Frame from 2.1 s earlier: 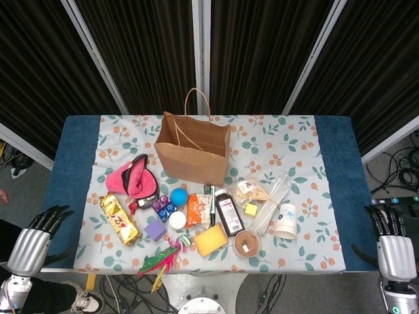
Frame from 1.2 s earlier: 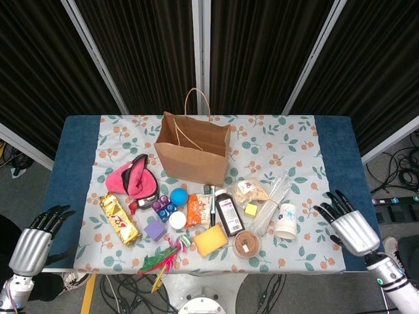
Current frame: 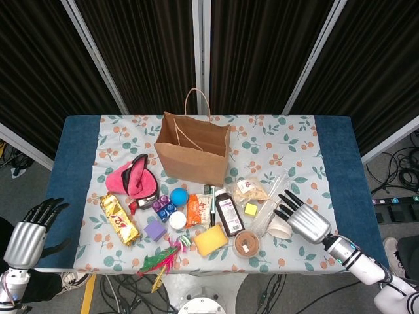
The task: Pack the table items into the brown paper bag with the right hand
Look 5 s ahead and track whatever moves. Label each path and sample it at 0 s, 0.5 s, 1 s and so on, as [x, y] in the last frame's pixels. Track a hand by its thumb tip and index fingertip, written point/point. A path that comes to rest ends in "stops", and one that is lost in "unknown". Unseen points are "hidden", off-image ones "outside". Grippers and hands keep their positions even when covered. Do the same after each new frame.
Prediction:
white paper cup: [283, 222] [282, 226] [284, 222] [264, 179] [213, 134] [194, 130] hidden hidden hidden hidden hidden
bundle of clear plastic straws: [270, 204] [270, 204] [270, 204] [270, 204] [270, 204] [270, 204] [270, 204] [270, 204] [270, 204] [271, 205] [281, 193]
left robot hand: [69, 240]/[69, 205] [69, 240]/[68, 205] [70, 242]/[69, 206] [71, 244]/[70, 208] [72, 238]/[71, 202] [72, 237]/[72, 201] [74, 241]/[75, 204] [79, 242]/[80, 207] stops
right robot hand: [289, 228]/[274, 211] [288, 232]/[275, 214] [290, 229]/[278, 209] [275, 186]/[264, 162] [220, 149]/[218, 118] [208, 148]/[210, 112] [237, 156]/[240, 111] [303, 191]/[286, 162] [293, 201]/[276, 176] [285, 201]/[269, 179] [295, 191]/[284, 171]

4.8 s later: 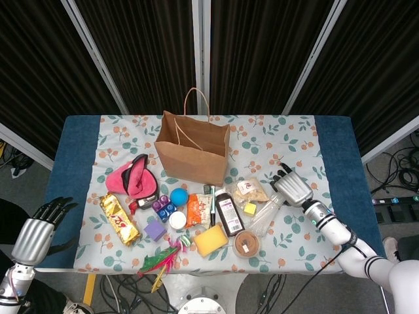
bundle of clear plastic straws: [272, 206] [294, 174] [307, 137] [280, 110] [238, 112] [217, 126] [197, 138] [196, 135] stops
right robot hand: [283, 202]/[271, 183] [312, 173]/[303, 153] [328, 139]/[320, 116] [298, 116]/[289, 87] [251, 119]/[243, 90] [239, 122]/[225, 87] [251, 141]/[231, 98] [274, 188]/[268, 148] [249, 207]/[249, 171] [242, 200]/[245, 172] [245, 200]/[248, 178]

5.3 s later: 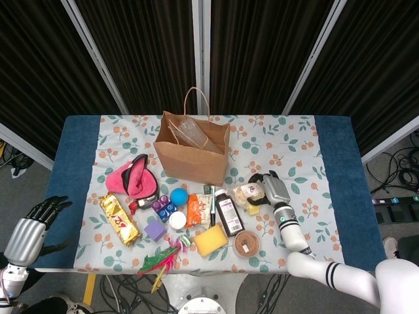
bundle of clear plastic straws: [196, 135] [196, 135] [196, 135] [196, 135] [194, 137] [189, 139] stops
clear bag of snacks: [249, 194] [253, 177] [212, 134] [203, 126] [204, 130] [202, 132] [203, 132] [202, 137] [205, 144] stops
left robot hand: [72, 239]/[72, 203] [73, 240]/[74, 203] [72, 239]/[72, 202] [69, 237]/[69, 201] [69, 235]/[68, 200] [71, 236]/[70, 200] [71, 236]/[69, 200] [68, 233]/[66, 197] [69, 232]/[66, 196] [72, 234]/[71, 198] [74, 235]/[73, 199]
right robot hand: [247, 200]/[249, 181] [254, 181]/[256, 164] [214, 141]/[217, 118] [206, 130]/[211, 109] [208, 133]/[211, 105] [208, 137]/[217, 92] [218, 130]/[229, 88] [215, 133]/[218, 89] [208, 129]/[208, 82] [239, 153]/[241, 109] [270, 215]/[264, 174]

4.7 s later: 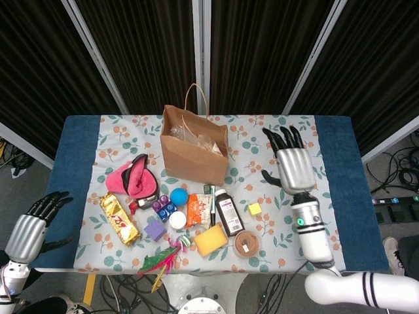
clear jar with brown contents: [247, 244] [247, 244] [247, 244] [245, 245] [239, 233] [220, 184] [206, 124] [203, 128] [200, 136] [203, 144] [206, 147]
right robot hand: [263, 171]/[263, 130] [276, 243]/[264, 203] [257, 264]/[239, 227] [252, 262]/[236, 229] [243, 250]/[232, 218] [224, 205]/[215, 168] [206, 145]/[202, 106] [203, 146]/[199, 108] [215, 149]/[211, 102] [256, 186]/[249, 152] [268, 213]/[259, 190]

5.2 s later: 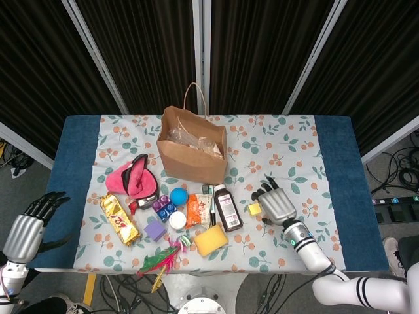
small yellow cube: [255, 209] [255, 209] [250, 195] [235, 148] [223, 125] [219, 132] [215, 143] stops
left robot hand: [72, 235]/[70, 198] [70, 235]/[67, 199] [70, 235]/[68, 198] [72, 235]/[70, 199] [71, 235]/[70, 198] [72, 235]/[71, 198] [75, 237]/[75, 199] [73, 238]/[72, 200] [66, 235]/[62, 198] [62, 232]/[56, 195] [59, 230]/[52, 194]
right robot hand: [263, 219]/[253, 198] [257, 218]/[250, 199] [250, 202]/[246, 186] [235, 158]/[234, 139] [223, 135]/[222, 116] [230, 139]/[227, 113] [241, 146]/[238, 108] [230, 192]/[214, 158] [197, 211]/[179, 189] [183, 207]/[168, 190] [180, 207]/[165, 188]

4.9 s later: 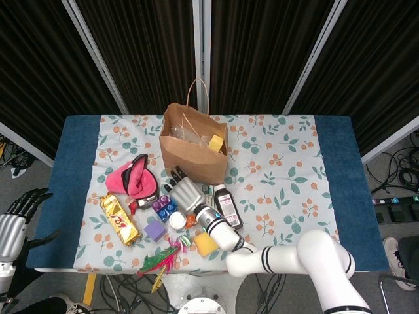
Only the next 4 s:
blue ball: [179, 197] hidden hidden hidden hidden [196, 127] [213, 126] [205, 134] [199, 139]
right robot hand: [181, 207]/[165, 188] [179, 207]/[165, 188] [179, 207]/[166, 192] [172, 204]/[156, 189] [164, 190]/[143, 167] [200, 143]/[188, 115] [215, 140]/[208, 108] [214, 145]/[207, 104] [219, 147]/[214, 97]

